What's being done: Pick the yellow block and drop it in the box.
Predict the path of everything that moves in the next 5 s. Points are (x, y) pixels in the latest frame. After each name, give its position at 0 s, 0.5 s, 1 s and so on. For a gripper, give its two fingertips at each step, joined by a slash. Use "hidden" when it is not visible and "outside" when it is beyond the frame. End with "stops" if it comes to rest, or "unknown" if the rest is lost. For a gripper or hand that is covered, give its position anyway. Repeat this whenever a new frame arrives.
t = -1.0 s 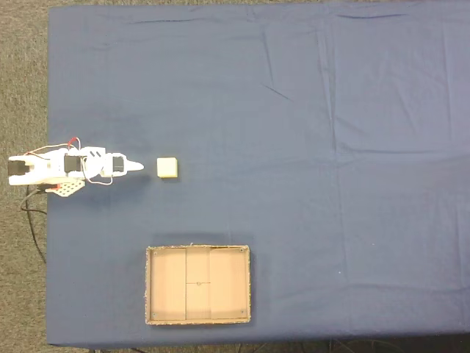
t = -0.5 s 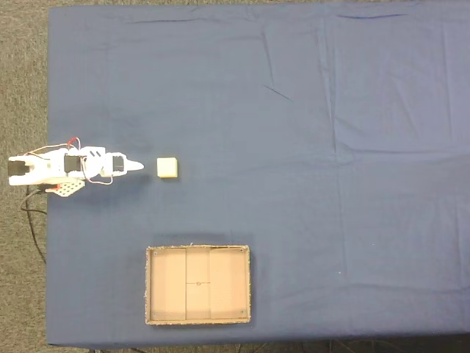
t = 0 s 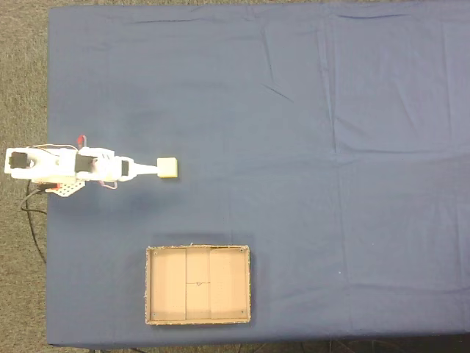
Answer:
yellow block: (167, 168) (167, 168) (165, 167) (168, 212) (191, 258) (214, 293) stops
gripper: (137, 175)/(160, 170) (153, 175)/(180, 170) (157, 171)/(171, 168) (172, 197)/(183, 194) (186, 292)/(198, 294) (181, 270)/(205, 272) (138, 170)/(138, 170) (143, 169)/(143, 169) stops

